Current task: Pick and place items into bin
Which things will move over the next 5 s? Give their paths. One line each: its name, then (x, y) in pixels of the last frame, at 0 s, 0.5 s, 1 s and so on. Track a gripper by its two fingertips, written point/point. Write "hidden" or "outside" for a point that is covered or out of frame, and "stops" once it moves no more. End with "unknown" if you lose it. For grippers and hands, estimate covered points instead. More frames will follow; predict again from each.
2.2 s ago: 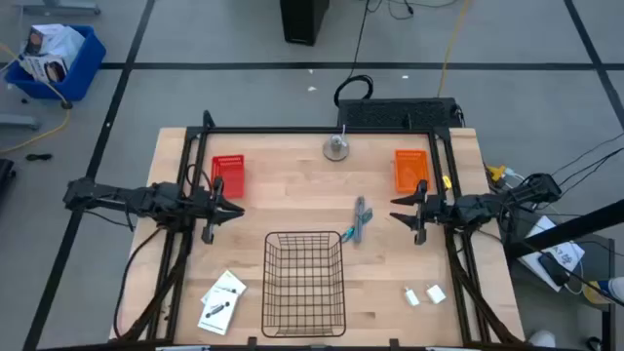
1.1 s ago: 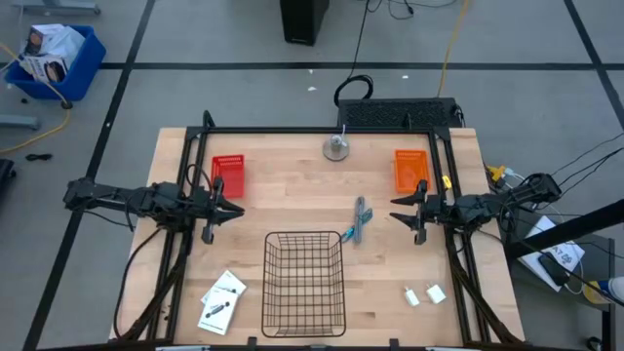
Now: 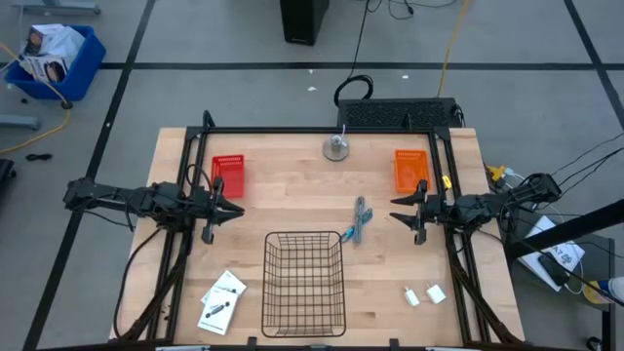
gray bundled cable: (359, 219) (359, 219) (359, 219) (359, 219) (359, 219) (359, 219) (359, 219) (358, 218) (357, 216) (337, 216) (322, 208)
blue-gray bundled cable: (357, 225) (357, 225) (357, 225) (357, 225) (357, 225) (357, 225) (357, 225) (354, 223) (352, 222) (342, 225) (340, 225)
robot's right gripper: (388, 216)/(389, 204) (389, 216)/(389, 205) (391, 201)/(392, 195) (388, 213)/(387, 206) (363, 234)/(365, 226) (355, 236)/(362, 232) (356, 232)/(363, 228) (353, 235)/(360, 231) (351, 231)/(357, 227) (346, 227)/(346, 227) (334, 218)/(335, 218)

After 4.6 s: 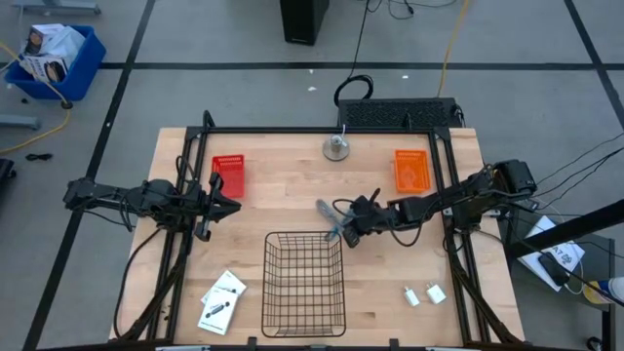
gray bundled cable: (332, 216) (320, 206) (309, 199) (302, 195) (301, 195) (303, 193) (304, 192) (304, 193) (294, 190) (269, 182) (245, 173)
robot's left gripper: (242, 207)/(242, 209) (243, 207)/(242, 210) (244, 201)/(243, 203) (253, 193)/(252, 200) (271, 184)/(272, 191) (293, 184)/(294, 192) (297, 182)/(299, 186) (299, 185)/(299, 185) (297, 188)/(297, 189) (268, 179)/(268, 180) (239, 166)/(239, 166)
robot's right gripper: (343, 226)/(343, 226) (332, 215)/(332, 215) (320, 201)/(320, 201) (317, 205)/(317, 205) (316, 205)/(316, 205) (317, 203)/(317, 203) (316, 207)/(316, 207) (316, 207)/(316, 207) (315, 214)/(316, 208) (315, 213)/(316, 203) (315, 208)/(316, 198)

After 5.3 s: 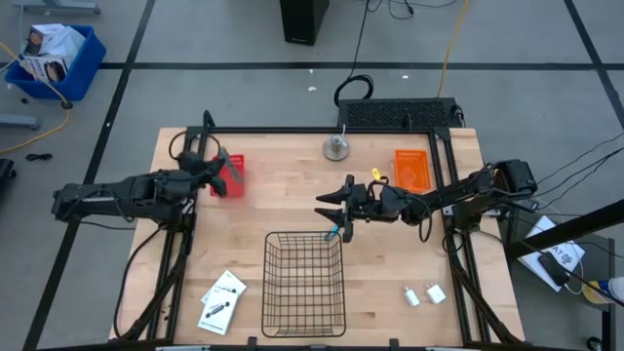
blue-gray bundled cable: (340, 225) (340, 225) (340, 225) (340, 225) (340, 225) (340, 225) (339, 224) (333, 214) (322, 199) (312, 196) (305, 194)
robot's left gripper: (225, 159)/(225, 159) (219, 162)/(220, 163) (242, 170)/(244, 173) (258, 187)/(262, 197) (266, 193)/(271, 205) (270, 198)/(273, 212) (270, 200)/(273, 213) (270, 200)/(273, 212) (267, 193)/(272, 205) (271, 188)/(276, 200) (289, 185)/(294, 197)
robot's right gripper: (315, 208)/(316, 198) (315, 208)/(316, 198) (315, 213)/(315, 203) (319, 231)/(319, 221) (352, 209)/(353, 201) (353, 210)/(354, 201) (351, 211)/(351, 203) (350, 211)/(351, 208) (336, 195)/(336, 194) (321, 196)/(321, 196) (320, 198)/(320, 198)

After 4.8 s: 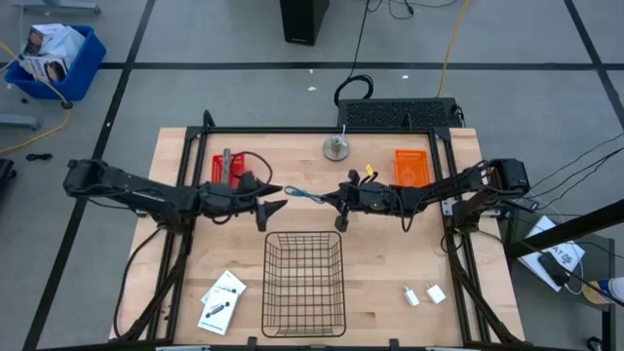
blue-gray bundled cable: (305, 194) (305, 194) (304, 194) (296, 189) (272, 178) (239, 166) hidden hidden hidden (237, 172) (237, 172)
robot's left gripper: (285, 189)/(289, 201) (294, 186)/(297, 197) (295, 190)/(295, 190) (291, 187)/(292, 188) (261, 172)/(261, 172) (232, 160)/(233, 161) (220, 167)/(222, 167) (223, 162)/(226, 163) (236, 163)/(244, 168) (261, 179)/(264, 186) (263, 195)/(265, 204)
robot's right gripper: (321, 197)/(321, 197) (320, 198)/(320, 198) (319, 199)/(319, 199) (318, 207)/(320, 198) (320, 204)/(324, 191) (318, 203)/(323, 190) (318, 202)/(322, 190) (318, 202)/(322, 190) (320, 204)/(324, 192) (338, 217)/(342, 206) (361, 252)/(365, 243)

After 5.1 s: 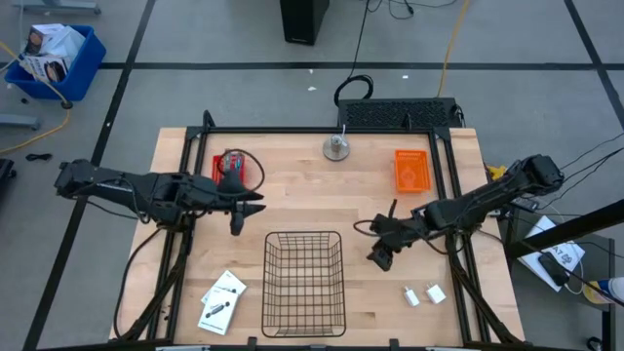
small white charger: (411, 297) (411, 297) (411, 297) (411, 299) hidden (380, 257) (360, 242) (324, 255) (306, 261) (305, 259) (309, 264)
robot's left gripper: (265, 198)/(267, 207) (279, 215)/(281, 225) (282, 217)/(283, 227) (284, 217)/(285, 226) stops
robot's right gripper: (368, 258)/(373, 250) (389, 281)/(396, 275) (407, 293)/(416, 287) (406, 301)/(415, 295) (409, 300)/(414, 297) (386, 277)/(390, 274) (358, 240)/(360, 236) (321, 255)/(321, 249) (301, 272)/(301, 266) (301, 266)/(302, 259) (301, 275)/(302, 265)

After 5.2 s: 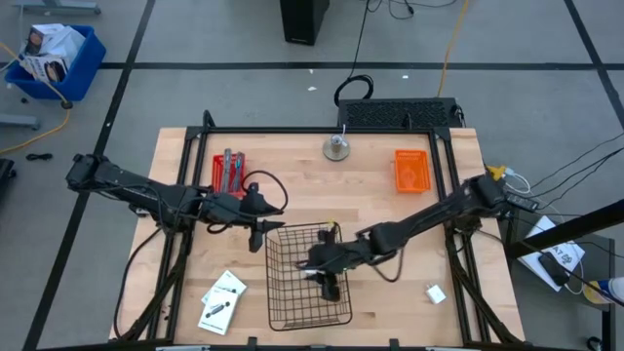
large white charger: (436, 293) (436, 293) (436, 293) hidden hidden hidden hidden hidden (447, 326) hidden hidden
robot's right gripper: (305, 278)/(305, 267) (358, 287)/(362, 278) (407, 288)/(420, 278) (424, 299)/(439, 290) (427, 302)/(442, 295) (428, 301)/(443, 294) (426, 299)/(441, 292) (429, 307)/(444, 299) (433, 320)/(448, 311) (437, 333)/(452, 326) (441, 335)/(455, 327)

